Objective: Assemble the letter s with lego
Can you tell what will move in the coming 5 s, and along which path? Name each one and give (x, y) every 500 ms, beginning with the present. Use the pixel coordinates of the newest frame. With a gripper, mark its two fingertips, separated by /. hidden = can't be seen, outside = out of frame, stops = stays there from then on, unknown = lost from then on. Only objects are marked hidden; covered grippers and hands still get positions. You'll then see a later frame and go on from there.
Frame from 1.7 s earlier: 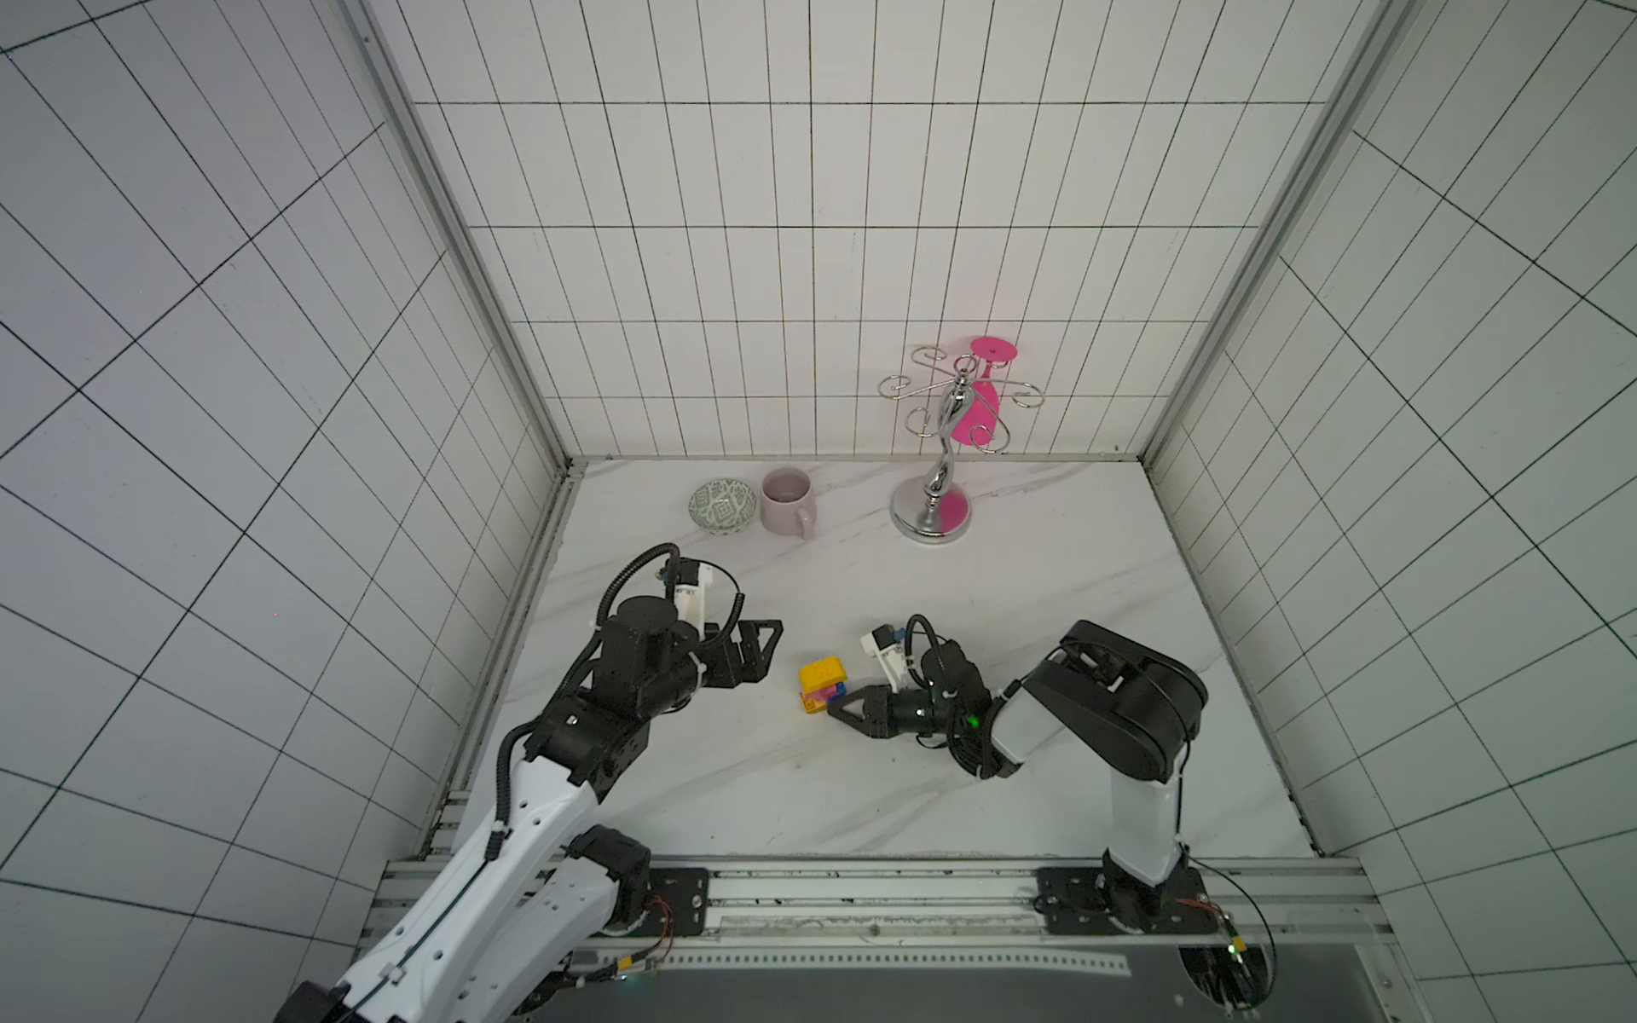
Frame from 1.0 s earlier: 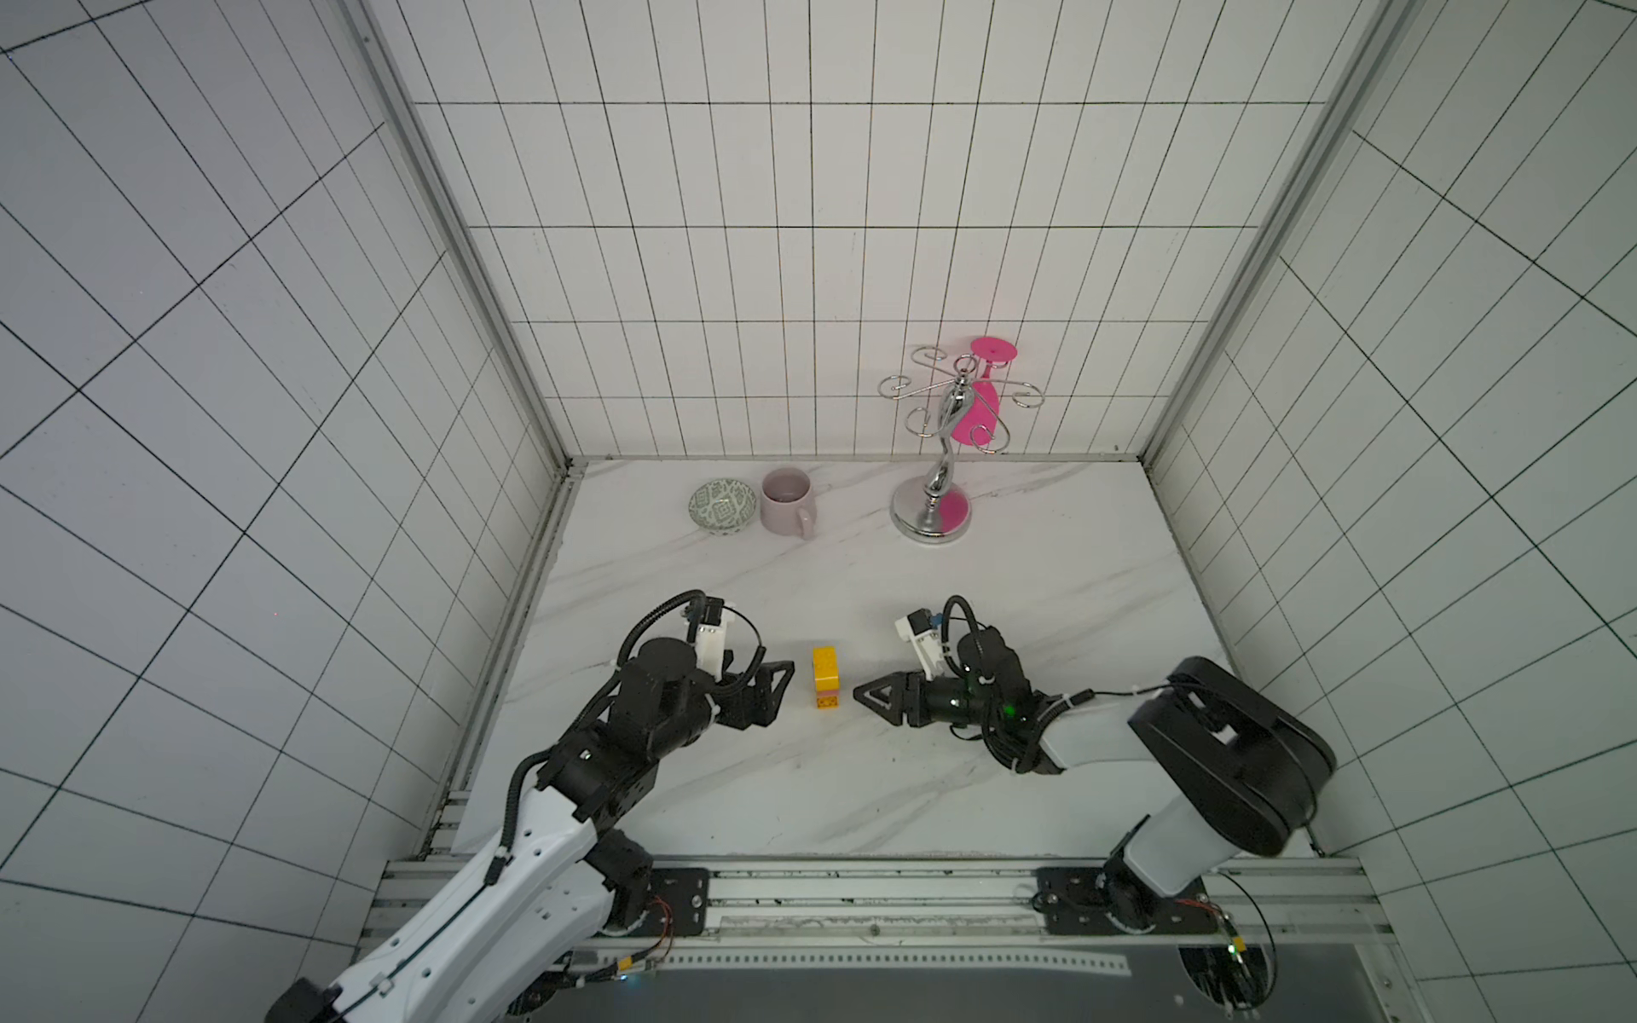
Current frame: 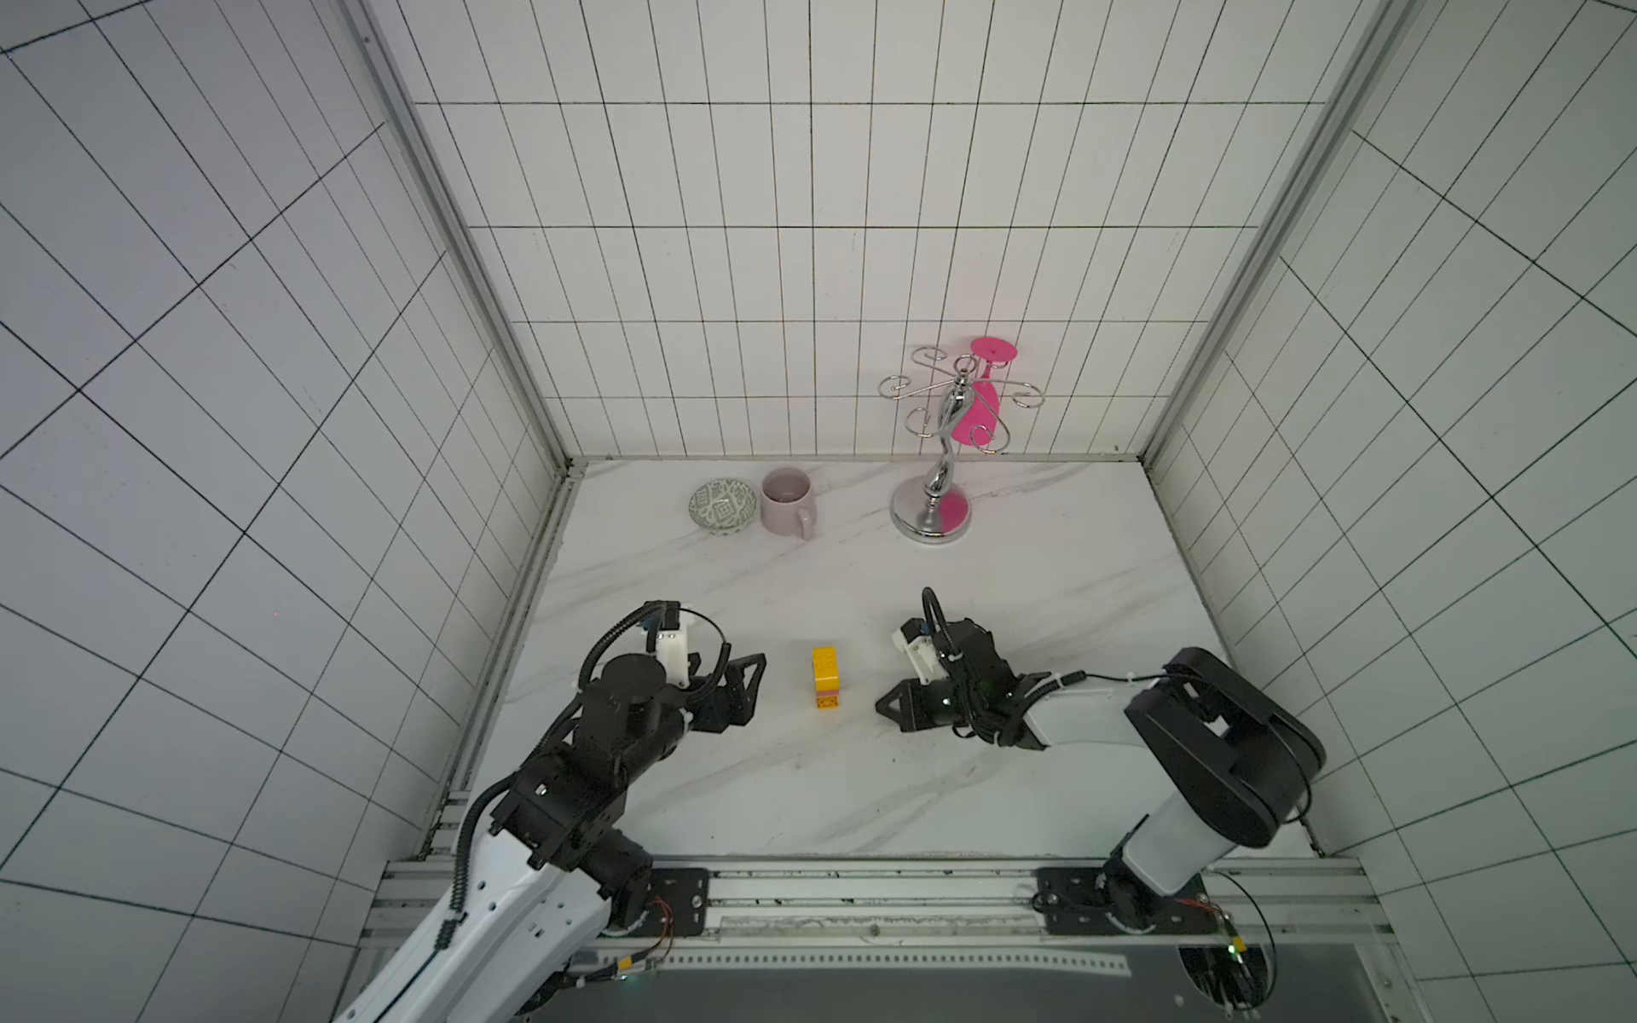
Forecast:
robot's left gripper: (705, 657)/(762, 658) (697, 658)/(757, 659) (697, 658)/(757, 660) (749, 656)/(805, 674) (776, 671)/(830, 697) (789, 668)/(840, 694) (781, 679)/(830, 703) (779, 687)/(829, 709) (781, 681)/(827, 703) (784, 680)/(827, 702) (786, 665)/(831, 688)
robot's right gripper: (877, 708)/(878, 708) (840, 705)/(840, 704) (820, 702)/(821, 702) (885, 672)/(900, 670) (914, 658)/(932, 657) stops

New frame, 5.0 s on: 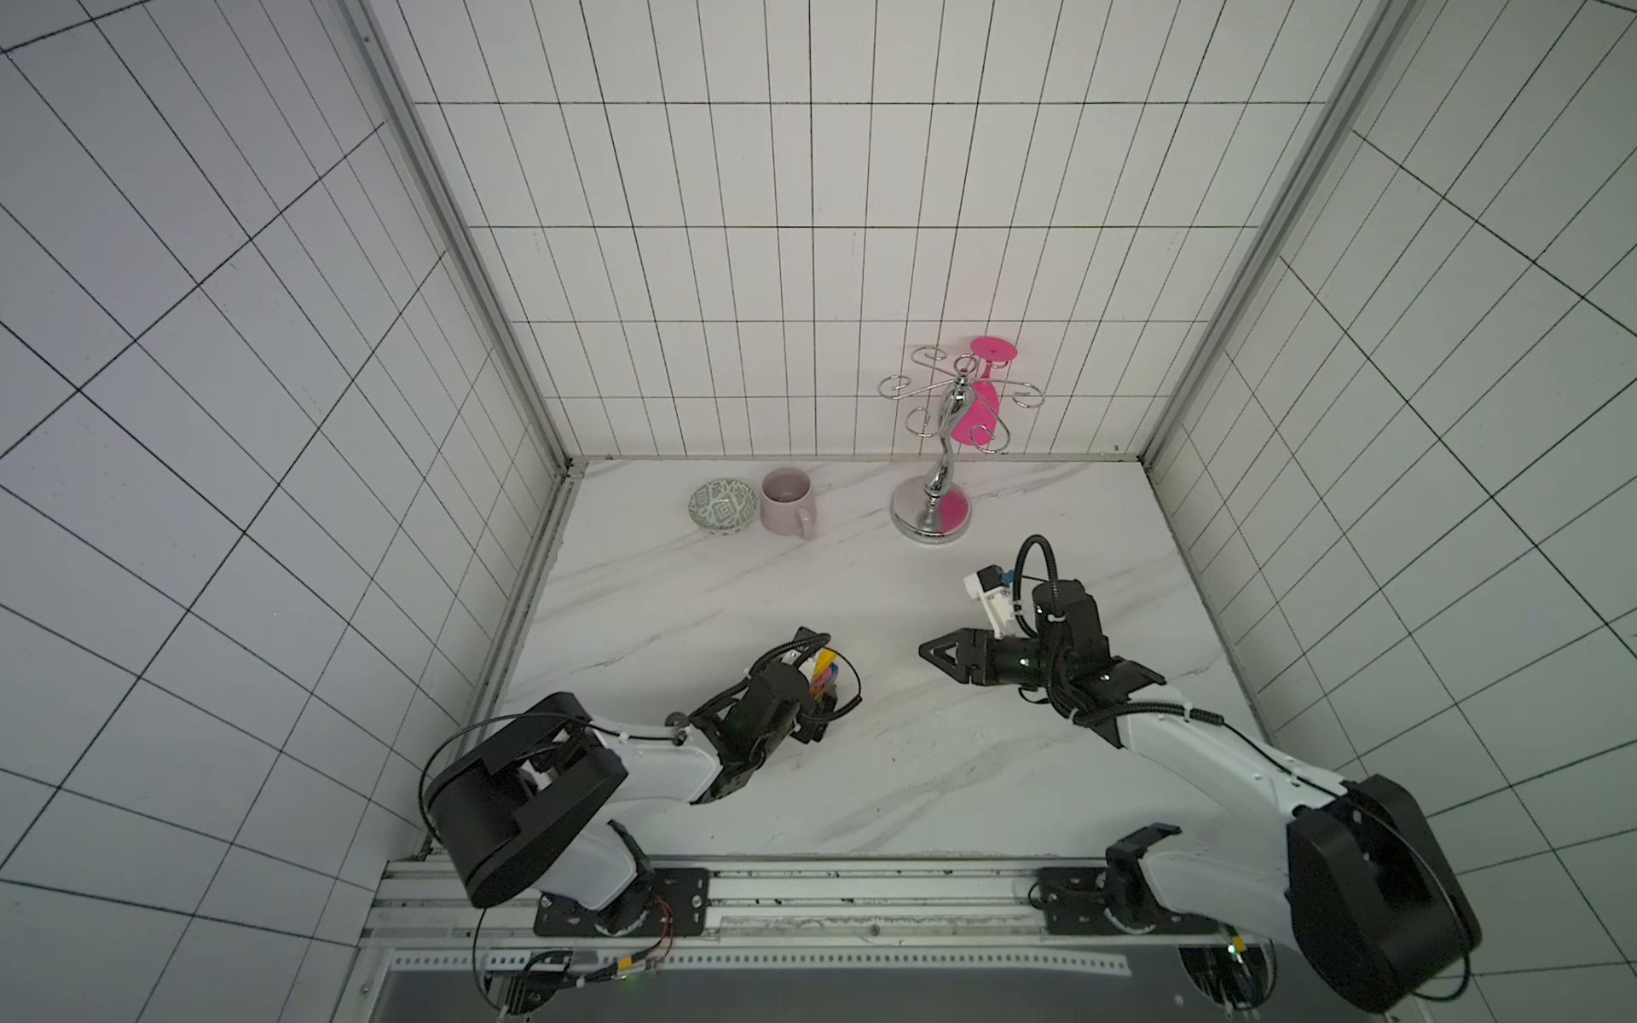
robot's left gripper: (786, 665)/(831, 688) (791, 668)/(831, 691) (800, 670)/(829, 687) (803, 672)/(826, 686) (824, 670)/(845, 684) (811, 677)/(837, 692) (817, 678)/(833, 687) (818, 679)/(832, 688) (829, 683)/(843, 692) (857, 684)/(869, 689) (855, 703)/(865, 704)

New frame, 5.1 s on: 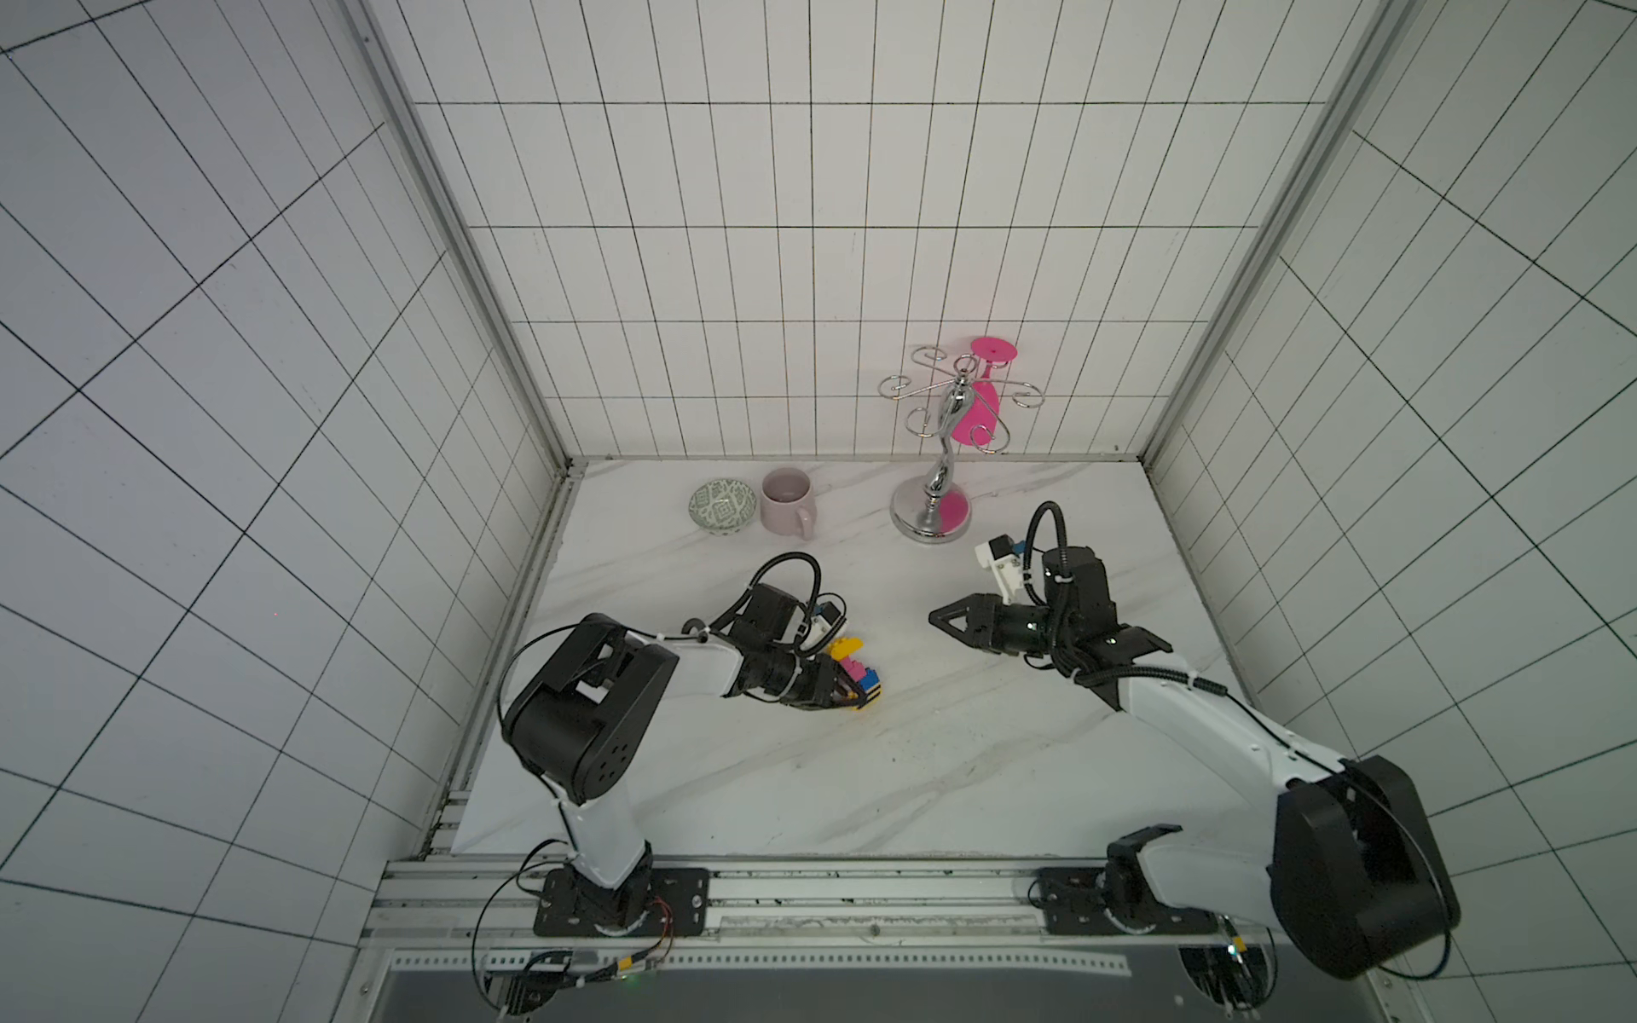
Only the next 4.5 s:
robot's left gripper: (855, 700)/(866, 699) (853, 687)/(863, 683) (847, 690)/(856, 684) (847, 685)/(856, 677) (843, 682)/(854, 668) (839, 678)/(852, 664) (819, 676)/(836, 657) (771, 671)/(799, 651) (665, 574)/(713, 566) (634, 600)/(683, 594)
robot's right gripper: (930, 616)/(939, 620) (924, 612)/(932, 615) (924, 613)/(933, 617) (924, 611)/(932, 615) (924, 612)/(932, 616) (923, 612)/(931, 616) (921, 611)/(934, 616) (971, 585)/(991, 593) (1049, 594)/(1083, 598) (1043, 601)/(1082, 602)

